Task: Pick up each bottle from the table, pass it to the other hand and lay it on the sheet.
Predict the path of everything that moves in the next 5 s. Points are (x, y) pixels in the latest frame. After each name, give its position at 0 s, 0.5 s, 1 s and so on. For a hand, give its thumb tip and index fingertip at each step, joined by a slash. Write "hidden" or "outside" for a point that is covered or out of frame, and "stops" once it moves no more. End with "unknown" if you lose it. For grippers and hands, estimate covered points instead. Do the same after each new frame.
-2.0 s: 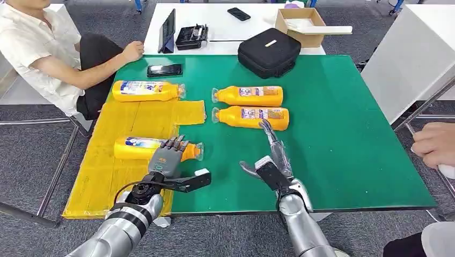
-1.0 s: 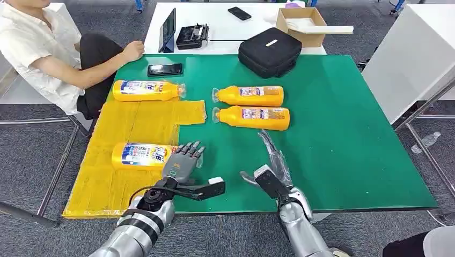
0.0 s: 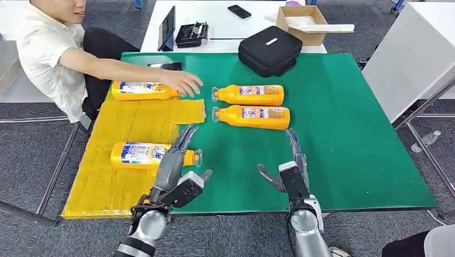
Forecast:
orange detergent bottle: (155, 155) (155, 155) (155, 155) (154, 155) (147, 152) (140, 130) (138, 113) (139, 110) (140, 106) stops
orange detergent bottle: (252, 117) (254, 130) (255, 142) (255, 152) (252, 151) (252, 147) (252, 141) (251, 137) (246, 134) (226, 137) (200, 144)
left robot hand: (211, 170)/(198, 127) (207, 166)/(190, 130) (203, 162)/(182, 132) (200, 160)/(176, 134) (201, 165)/(178, 133) (204, 166)/(181, 131) (201, 163)/(179, 131) (195, 161)/(174, 133) (192, 161)/(171, 138) (197, 164)/(176, 142) (208, 166)/(182, 142)
right robot hand: (258, 165)/(288, 130) (260, 166)/(286, 132) (263, 167)/(283, 133) (264, 168)/(280, 135) (259, 167)/(271, 134) (255, 161)/(268, 135) (254, 158)/(267, 135) (255, 158)/(265, 135) (251, 158)/(259, 134) (234, 164)/(240, 136) (215, 173)/(217, 140)
human hand (seated person's right) on the left: (191, 75)/(203, 84) (199, 98)/(211, 105) (208, 121)/(220, 127) (207, 139)/(217, 145) (167, 138)/(168, 150) (145, 118)/(144, 131) (140, 102)/(141, 114) (139, 98)/(142, 109) (138, 94)/(141, 105) stops

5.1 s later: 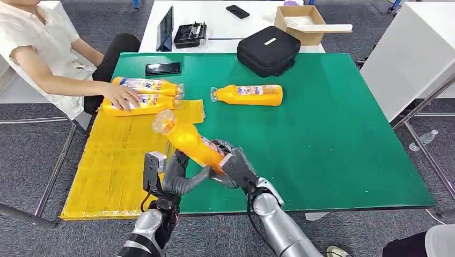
orange detergent bottle: (195, 145) (196, 149) (198, 151) (199, 151) (201, 151) (203, 152) (205, 152) (197, 153) (184, 154) (170, 155) (167, 160)
left robot hand: (210, 167)/(183, 142) (210, 164)/(184, 142) (211, 163)/(185, 142) (212, 162)/(186, 141) (212, 160)/(189, 140) (215, 161)/(191, 139) (217, 162)/(192, 139) (209, 164)/(191, 139) (197, 168)/(189, 139) (184, 171)/(188, 140) (183, 175)/(186, 145)
right robot hand: (211, 175)/(212, 141) (207, 178)/(210, 146) (204, 180)/(209, 149) (204, 180)/(210, 149) (203, 181)/(212, 150) (202, 182)/(214, 151) (201, 187)/(216, 153) (208, 188)/(224, 151) (220, 185)/(235, 147) (232, 182)/(246, 142) (232, 181)/(246, 142)
human hand (seated person's right) on the left: (139, 92)/(141, 102) (139, 93)/(141, 103) (139, 92)/(141, 103) (129, 110)/(129, 119) (111, 140)/(107, 146) (111, 148)/(107, 153) (114, 148)/(109, 153) (110, 146)/(105, 151) (102, 143)/(96, 147) (94, 141)/(87, 143) (95, 139)/(89, 142)

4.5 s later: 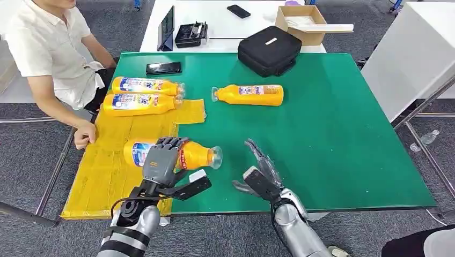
orange detergent bottle: (170, 155) (167, 160) (165, 163) (163, 160) (163, 159) (163, 159) (163, 159) (163, 159) (163, 159) (157, 151) (143, 124)
orange detergent bottle: (250, 95) (250, 95) (250, 95) (250, 95) (250, 95) (250, 95) (250, 95) (256, 122) (266, 162) stops
left robot hand: (184, 171)/(188, 140) (183, 175)/(186, 145) (182, 177)/(185, 148) (184, 172)/(185, 142) (198, 167)/(195, 129) (214, 162)/(207, 116) (221, 160)/(200, 109) (210, 166)/(178, 114) (196, 172)/(163, 125) (201, 179)/(170, 128) (207, 181)/(178, 131)
right robot hand: (232, 182)/(246, 142) (232, 181)/(246, 142) (232, 179)/(246, 141) (231, 177)/(246, 138) (234, 180)/(249, 141) (238, 184)/(254, 146) (242, 168)/(266, 131) (255, 161)/(284, 124) (272, 157)/(307, 117) (274, 169)/(297, 129) (274, 176)/(289, 139)
human hand (seated person's right) on the left: (94, 141)/(87, 143) (95, 139)/(89, 142) (96, 137)/(91, 141) (97, 136)/(92, 141) (97, 136)/(92, 141) (97, 136)/(92, 140) (150, 80)/(155, 82) (226, 105)/(233, 115) (225, 145)/(229, 157) (191, 135)/(190, 157) (155, 89)/(156, 101)

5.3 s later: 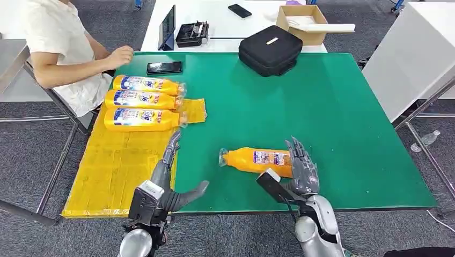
orange detergent bottle: (266, 162) (266, 162) (265, 159) (265, 159) (265, 159) (264, 159) (264, 159) (264, 159) (264, 158) (264, 158) (275, 153)
left robot hand: (208, 182)/(180, 131) (211, 180)/(183, 129) (212, 180)/(186, 132) (212, 180)/(186, 134) (209, 182)/(184, 135) (208, 183)/(184, 136) (210, 184)/(186, 137) (211, 184)/(187, 138) stops
right robot hand: (272, 177)/(287, 141) (259, 177)/(269, 143) (250, 172)/(257, 138) (247, 171)/(252, 136) (256, 175)/(259, 143) (262, 177)/(266, 145) (262, 177)/(268, 144) (259, 174)/(267, 140) (261, 172)/(272, 137) (262, 171)/(273, 136) (280, 172)/(286, 140)
human hand (seated person's right) on the left: (131, 49)/(133, 53) (122, 58)/(126, 63) (122, 58)/(126, 63) (125, 58)/(130, 63) stops

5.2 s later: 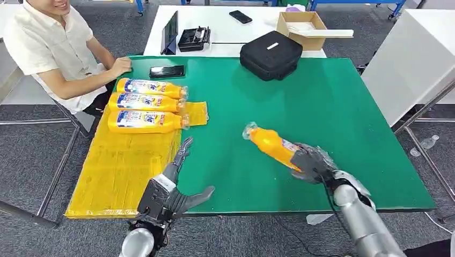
orange detergent bottle: (282, 150) (271, 148) (260, 146) (249, 144) (230, 148) (211, 151) (206, 154) (207, 156) (203, 158) (198, 159) (195, 160)
left robot hand: (214, 187)/(192, 138) (214, 186)/(192, 139) (213, 186)/(193, 139) (213, 185)/(193, 139) (212, 182)/(191, 141) (212, 180)/(188, 143) (213, 178)/(189, 144) (214, 179)/(191, 145) (213, 176)/(188, 144) (212, 173)/(184, 143) (210, 170)/(183, 143)
right robot hand: (292, 173)/(294, 143) (280, 172)/(283, 142) (267, 171)/(273, 140) (255, 170)/(262, 138) (238, 174)/(244, 140) (222, 179)/(227, 143) (216, 183)/(221, 147) (216, 186)/(221, 150) (215, 188)/(218, 152) (212, 190)/(214, 151) (208, 191)/(211, 149)

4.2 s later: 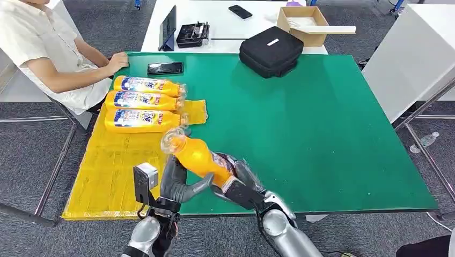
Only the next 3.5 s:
orange detergent bottle: (200, 159) (197, 160) (194, 160) (191, 160) (182, 158) (171, 158) (159, 159) (148, 159)
left robot hand: (213, 174)/(185, 143) (211, 172)/(184, 143) (209, 169)/(183, 143) (208, 167)/(182, 143) (200, 160)/(172, 140) (188, 164)/(170, 141) (176, 169)/(168, 141) (164, 174)/(166, 142)
right robot hand: (214, 190)/(215, 153) (210, 190)/(213, 150) (206, 191)/(210, 148) (202, 192)/(207, 146) (209, 194)/(219, 147) (230, 178)/(250, 136) (250, 163)/(280, 125) (271, 148)/(311, 114)

